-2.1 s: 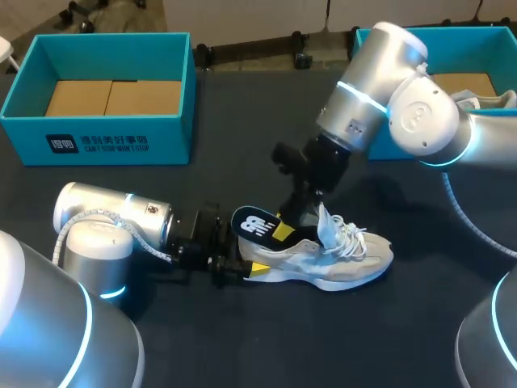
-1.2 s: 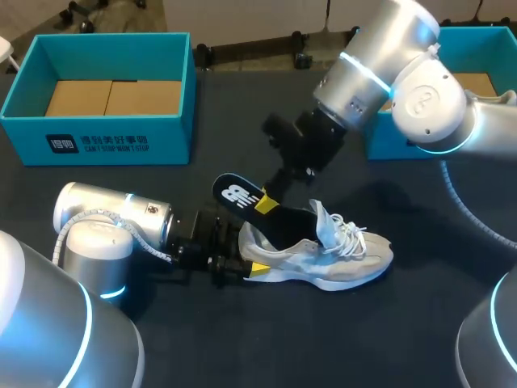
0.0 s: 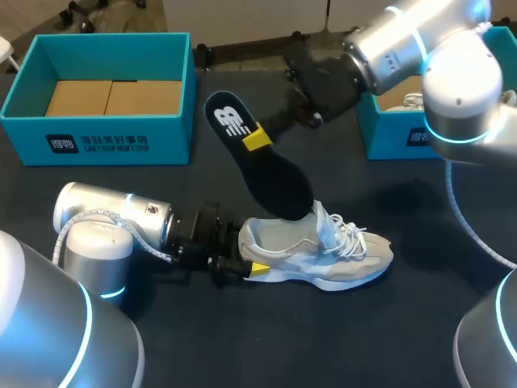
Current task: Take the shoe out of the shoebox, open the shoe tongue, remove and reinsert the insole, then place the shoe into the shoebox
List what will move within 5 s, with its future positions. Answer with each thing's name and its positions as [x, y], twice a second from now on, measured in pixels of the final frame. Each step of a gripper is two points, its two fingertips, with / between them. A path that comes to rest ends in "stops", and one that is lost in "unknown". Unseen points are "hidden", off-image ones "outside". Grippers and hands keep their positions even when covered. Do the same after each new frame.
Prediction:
black and blue insole: [261, 158] [264, 147] [291, 133] [298, 141] [323, 97] [344, 110] [364, 123] [385, 137] stops
robot's left gripper: [272, 238]/[269, 268] [272, 238]/[269, 268] [272, 238]/[269, 268] [272, 238]/[269, 268] [272, 238]/[269, 268] [272, 238]/[269, 268] [271, 238]/[269, 268] [271, 238]/[269, 268] [271, 238]/[269, 268] [265, 236]/[262, 269] [251, 239]/[249, 272]
robot's right gripper: [246, 146]/[246, 146] [252, 132]/[252, 131] [278, 112]/[278, 112] [286, 120]/[286, 120] [316, 72]/[316, 71] [341, 70]/[341, 70] [366, 79]/[366, 79] [381, 110]/[381, 110] stops

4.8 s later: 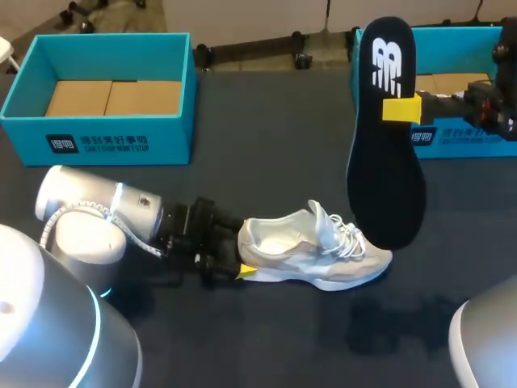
robot's left gripper: [256, 237]/[255, 270] [241, 237]/[239, 270] [241, 232]/[239, 266] [240, 225]/[238, 260] [245, 223]/[244, 259] [251, 221]/[250, 257] [265, 197]/[263, 233] [287, 191]/[288, 226] [295, 202]/[297, 236] [295, 216]/[296, 238] [298, 226]/[298, 228]

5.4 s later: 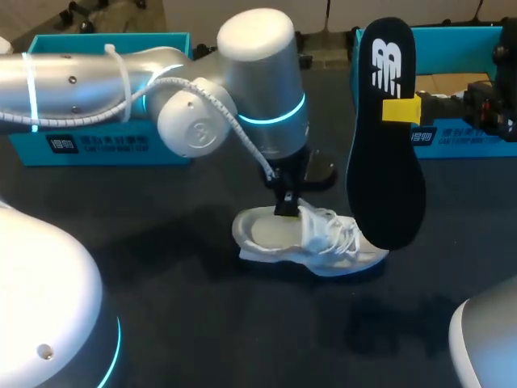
white and beige sneaker: [308, 240] [292, 241] [276, 241] [261, 238] [261, 252] [264, 261] [272, 267] [278, 275] [285, 277] stops
robot's left gripper: [295, 216]/[294, 218] [282, 213]/[281, 215] [278, 210]/[276, 212] [271, 212]/[269, 212] [277, 222]/[274, 222] [283, 234]/[280, 235] [289, 244]/[286, 244] [293, 252]/[291, 252] [304, 255]/[301, 255] [317, 253]/[300, 252] [341, 220]/[296, 226]

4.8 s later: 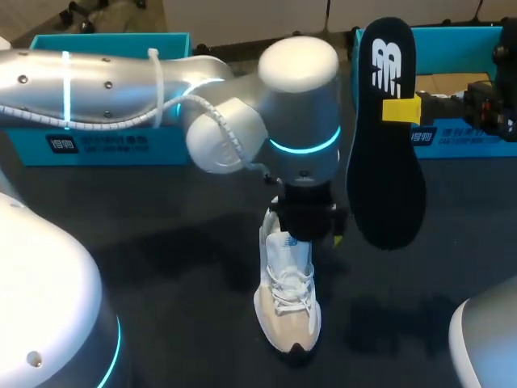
black and blue insole: [387, 137] [387, 137] [387, 137] [387, 137] [387, 135] [382, 124] [376, 116] [366, 120] [352, 127] [339, 133] [327, 138]
robot's left gripper: [333, 238]/[296, 239] [336, 199]/[291, 211] [321, 169]/[281, 188] [308, 156]/[275, 178] [296, 144]/[273, 167] [277, 133]/[269, 161] [274, 133]/[270, 161] [270, 112]/[272, 143] [270, 113]/[272, 144] [286, 116]/[287, 147] [289, 110]/[289, 142]
robot's right gripper: [383, 112]/[383, 112] [383, 112]/[383, 112] [383, 112]/[383, 112] [383, 112]/[383, 112] [389, 111]/[389, 111] [380, 90]/[380, 90] [373, 81]/[372, 82] [358, 89]/[358, 89] [353, 89]/[353, 90] [333, 101]/[332, 102] [324, 104]/[324, 105]

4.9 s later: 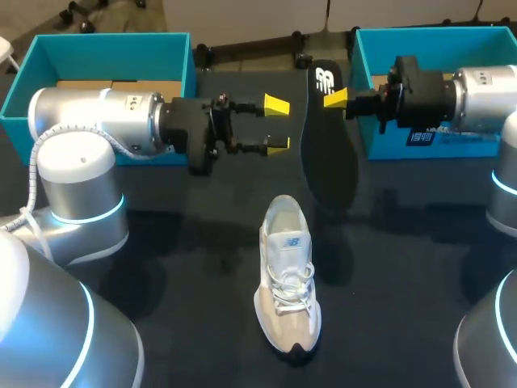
black and blue insole: [328, 138] [325, 139] [322, 139] [321, 140] [321, 140] [321, 139] [321, 137] [322, 136] [322, 135] [309, 140] [277, 152]
robot's left gripper: [289, 110]/[289, 142] [293, 113]/[292, 145] [304, 121]/[303, 152] [318, 123]/[317, 154] [325, 123]/[324, 151] [323, 134]/[322, 145] [317, 134]/[317, 143] [319, 137]/[319, 140] [319, 137]/[319, 139] [311, 135]/[311, 138] [272, 146]/[272, 149]
robot's right gripper: [324, 104]/[324, 105] [319, 101]/[319, 102] [317, 104]/[317, 105] [317, 104]/[317, 105] [317, 104]/[317, 105] [317, 104]/[317, 105] [316, 104]/[316, 105] [316, 104]/[316, 105] [316, 104]/[316, 105] [322, 94]/[319, 117] [342, 97]/[335, 134]

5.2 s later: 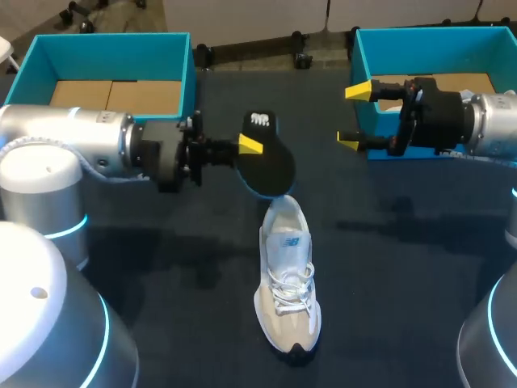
black and blue insole: [264, 157] [249, 155] [244, 150] [257, 133] [259, 134] [261, 134] [263, 135] [268, 134] stops
robot's left gripper: [260, 151]/[260, 154] [241, 150]/[241, 154] [241, 147]/[241, 150] [254, 130]/[254, 132] [255, 115]/[255, 116] [259, 113]/[259, 112] [260, 115]/[260, 112] [265, 113]/[265, 110] stops
robot's right gripper: [345, 97]/[338, 134] [346, 97]/[339, 135] [345, 97]/[339, 135] [346, 97]/[339, 135] [346, 97]/[339, 135] [346, 97]/[339, 135] [339, 94]/[340, 132] [329, 64]/[348, 104] [303, 53]/[342, 87] [279, 56]/[331, 74] [253, 66]/[310, 70]

